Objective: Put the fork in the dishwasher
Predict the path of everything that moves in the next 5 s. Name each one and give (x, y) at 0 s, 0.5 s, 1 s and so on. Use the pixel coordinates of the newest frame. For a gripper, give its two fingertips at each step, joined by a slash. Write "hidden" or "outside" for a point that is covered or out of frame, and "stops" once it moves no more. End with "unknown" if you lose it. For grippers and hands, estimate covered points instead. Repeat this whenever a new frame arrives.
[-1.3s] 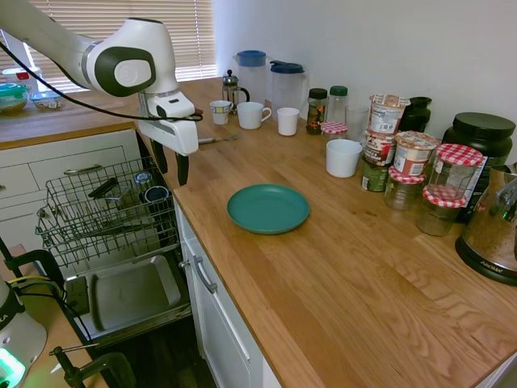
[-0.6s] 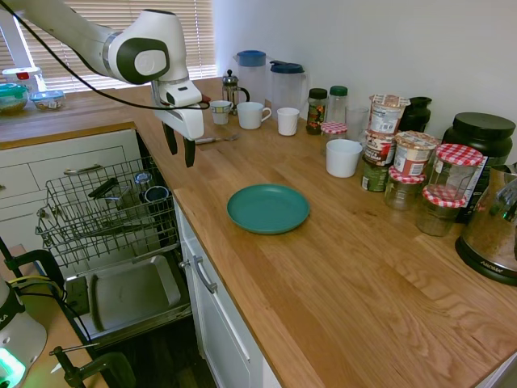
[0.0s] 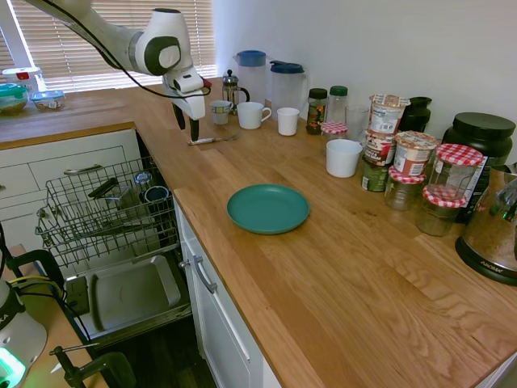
silver fork: (213, 140) (213, 140) (213, 140) (213, 140) (213, 140) (213, 140) (213, 140) (216, 140) (201, 138) (176, 135) (161, 133)
robot gripper: (195, 141)/(183, 129) (207, 140)/(200, 130) (214, 140)/(211, 131) (214, 143)/(211, 134) (216, 145)/(213, 136) (216, 144)/(214, 137) (215, 142)/(214, 139) (219, 142)/(218, 140) (203, 140)/(202, 138) (177, 138)/(177, 134) (162, 136)/(162, 133)

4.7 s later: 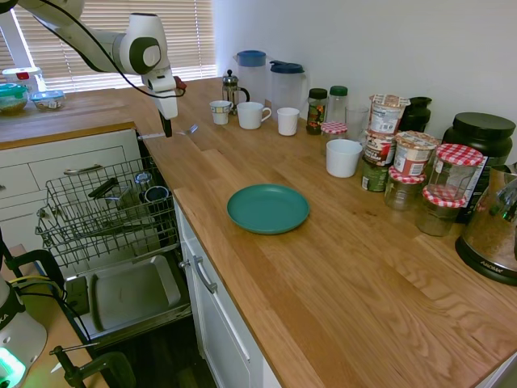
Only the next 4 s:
silver fork: (167, 133) (151, 139) (125, 157) (105, 174) (96, 191) (96, 204) (99, 213) (105, 223) (111, 232)
robot gripper: (169, 137)/(168, 133) (153, 142)/(152, 138) (128, 159)/(127, 156) (107, 176)/(106, 173) (97, 193)/(96, 190) (97, 206)/(96, 203) (100, 213)/(99, 209) (105, 218)/(103, 211) (110, 223)/(108, 214)

